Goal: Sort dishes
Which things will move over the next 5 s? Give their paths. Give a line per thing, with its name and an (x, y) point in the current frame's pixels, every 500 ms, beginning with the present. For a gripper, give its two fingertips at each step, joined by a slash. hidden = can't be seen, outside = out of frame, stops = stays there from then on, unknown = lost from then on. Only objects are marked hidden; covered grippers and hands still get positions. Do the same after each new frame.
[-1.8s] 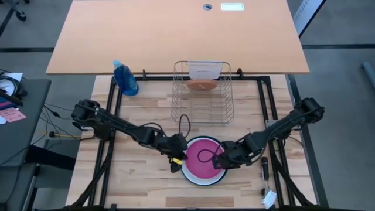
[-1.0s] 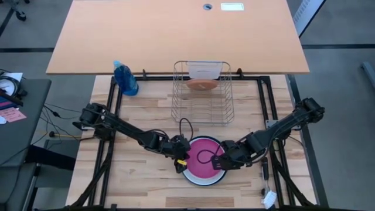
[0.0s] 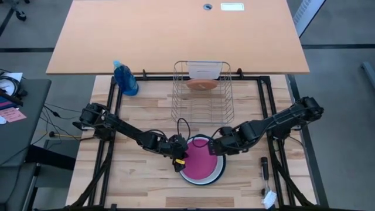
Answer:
pink plate: (199, 159) (199, 160) (199, 162) (198, 163) (197, 163) (197, 163) (198, 151) (199, 139) (200, 127) (203, 107) (204, 112)
left gripper: (189, 156)/(186, 154) (189, 156)/(186, 153) (190, 155)/(188, 153) (191, 156)/(189, 154) (191, 156)/(189, 154) (191, 156)/(189, 154) (182, 139)/(180, 136) (173, 122)/(172, 118) (164, 104)/(163, 100) (182, 125)/(185, 113) (191, 127)/(191, 119)
right gripper: (214, 149)/(219, 147) (211, 148)/(215, 146) (206, 155)/(211, 153) (207, 162)/(213, 161) (210, 166)/(214, 166) (209, 168)/(212, 168) (211, 153)/(213, 154) (213, 139)/(215, 140) (216, 125)/(217, 127) (219, 110)/(220, 111) (219, 114)/(221, 114)

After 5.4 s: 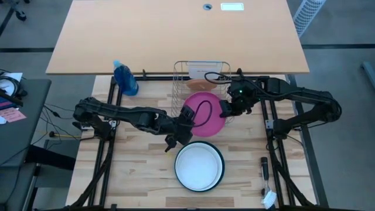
pink plate: (204, 114) (206, 115) (208, 103) (209, 91) (209, 84) (205, 75) (200, 65) (201, 64) (203, 59) (207, 64) (211, 70)
left gripper: (192, 127)/(194, 122) (193, 128)/(195, 127) (197, 117)/(198, 115) (202, 106)/(201, 104) (201, 95)/(200, 93) (195, 81)/(193, 79) (189, 69)/(187, 67) (191, 68)/(190, 66) (194, 63)/(193, 61) (197, 67)/(196, 65) (202, 74)/(201, 72)
right gripper: (219, 115)/(221, 116) (220, 116)/(222, 116) (227, 105)/(228, 103) (233, 94)/(234, 90) (235, 92)/(235, 86) (233, 83)/(234, 77) (230, 67)/(233, 60) (232, 56)/(237, 49) (238, 55)/(243, 48) (242, 63)/(246, 56) (244, 71)/(246, 63)

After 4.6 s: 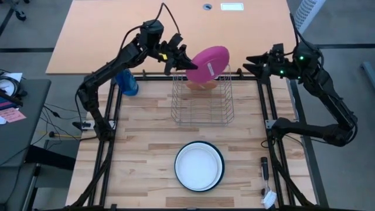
pink plate: (207, 64) (212, 72) (214, 75) (213, 79) (212, 78) (213, 74) (212, 70) (212, 73) (210, 73) (209, 76) (209, 80)
left gripper: (198, 68)/(197, 66) (203, 76)/(202, 74) (206, 79)/(204, 77) (204, 81)/(203, 80) (203, 81)/(202, 79) (204, 79)/(203, 77) (203, 75)/(202, 73) (203, 76)/(202, 74) (199, 75)/(198, 73) (198, 77)/(197, 75) (198, 81)/(196, 79)
right gripper: (243, 65)/(246, 58) (245, 72)/(246, 64) (251, 79)/(252, 69) (251, 79)/(252, 69) (251, 77)/(252, 67) (260, 69)/(260, 59) (259, 63)/(261, 56) (244, 66)/(246, 58) (244, 71)/(245, 61) (244, 76)/(244, 65) (244, 80)/(243, 69)

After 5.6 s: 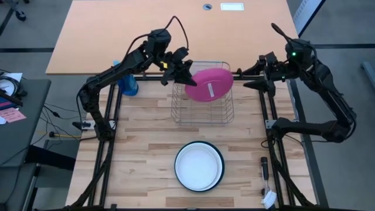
pink plate: (209, 84) (209, 84) (210, 84) (210, 83) (211, 82) (216, 82) (221, 82) (213, 83) (206, 87) stops
left gripper: (197, 85)/(196, 83) (197, 85)/(196, 83) (197, 85)/(196, 83) (196, 80)/(195, 78) (194, 76)/(193, 74) (189, 68)/(188, 65) (180, 58)/(180, 55) (176, 55)/(176, 52) (176, 56)/(176, 53) stops
right gripper: (243, 85)/(241, 74) (235, 88)/(236, 76) (227, 91)/(230, 78) (226, 90)/(229, 81) (225, 89)/(227, 84) (222, 85)/(224, 83) (215, 81)/(217, 80) (206, 83)/(208, 81) (200, 84)/(202, 83) (196, 83)/(198, 81) (197, 81)/(199, 80)

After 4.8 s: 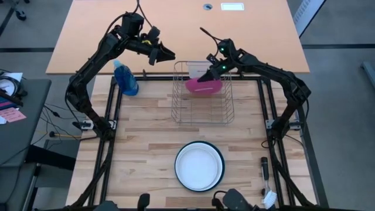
left gripper: (175, 58)/(175, 55) (175, 58)/(175, 55) (175, 58)/(175, 55) (175, 59)/(175, 56) (174, 61)/(173, 58) (172, 65)/(172, 61) (173, 68)/(173, 64) (179, 81)/(178, 79) (182, 88)/(180, 85) (177, 86)/(176, 82) (175, 88)/(175, 83)
right gripper: (197, 81)/(199, 80) (198, 81)/(199, 80) (197, 83)/(199, 81) (197, 84)/(198, 82) (195, 85)/(197, 84) (193, 88)/(195, 86) (193, 89)/(195, 87) (193, 87)/(196, 84) (205, 84)/(196, 80) (219, 86)/(213, 81) (225, 84)/(221, 79)

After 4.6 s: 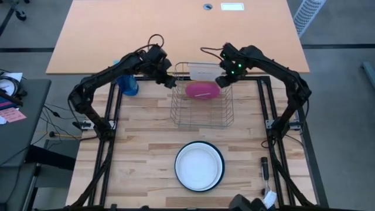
pink plate: (203, 90) (203, 90) (203, 90) (203, 91) (203, 93) (202, 94) (200, 94) (198, 94) (196, 93) (194, 91) (192, 89)
small brown plate: (202, 87) (202, 87) (202, 87) (201, 87) (201, 88) (200, 89) (198, 89) (196, 89) (195, 89) (193, 86) (192, 84)
wire dish rack: (202, 95) (202, 95) (202, 95) (203, 96) (204, 97) (204, 97) (202, 98) (200, 98) (198, 97) (196, 95) (193, 92)
left gripper: (176, 86)/(175, 81) (175, 88)/(175, 83) (171, 81)/(172, 77) (172, 81)/(173, 78) (173, 81)/(174, 78) (173, 80)/(173, 78) (171, 80)/(172, 77) (169, 79)/(170, 77) (168, 77)/(168, 75) (166, 73)/(167, 70) (165, 68)/(165, 66)
right gripper: (221, 87)/(217, 81) (226, 83)/(222, 79) (224, 88)/(221, 83) (223, 85)/(222, 80) (222, 81)/(222, 78) (221, 79)/(222, 77) (220, 79)/(220, 76) (218, 78)/(219, 76) stops

